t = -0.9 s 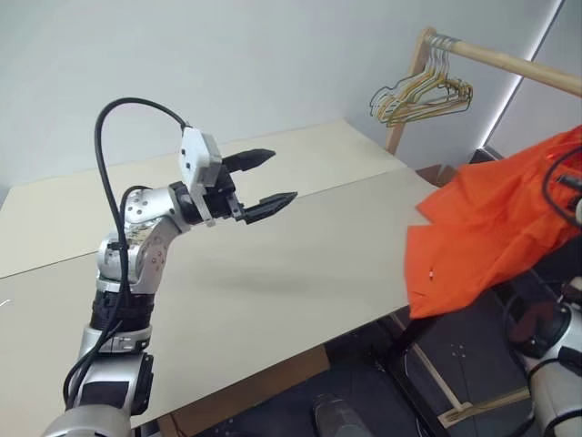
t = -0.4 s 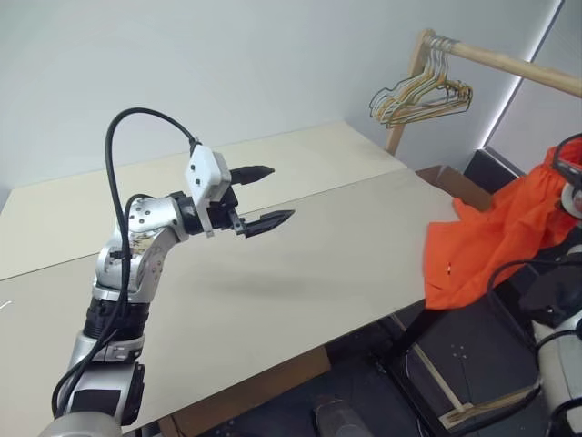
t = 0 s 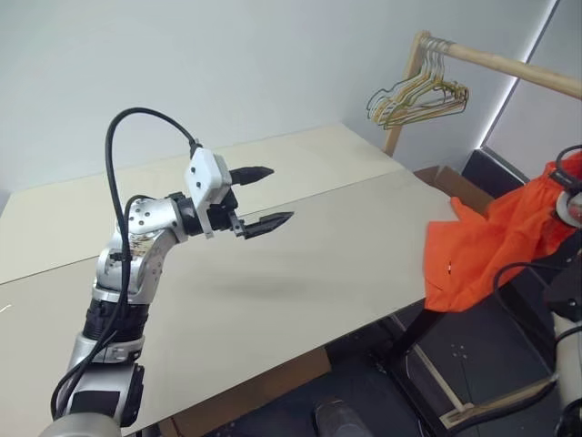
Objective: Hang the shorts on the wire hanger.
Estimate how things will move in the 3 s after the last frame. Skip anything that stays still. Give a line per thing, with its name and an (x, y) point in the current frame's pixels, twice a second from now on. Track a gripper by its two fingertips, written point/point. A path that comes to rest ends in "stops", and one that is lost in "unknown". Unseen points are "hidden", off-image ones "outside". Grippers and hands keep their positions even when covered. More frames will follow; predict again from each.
orange shorts: (505, 237) (503, 238) (505, 238) (506, 249) (523, 273) (541, 296) (548, 305)
left gripper: (274, 170)/(294, 212) (282, 175)/(299, 223) (277, 163)/(296, 211) (273, 157)/(293, 206) (252, 184)/(275, 226) (232, 210)/(257, 246) (224, 220)/(250, 254)

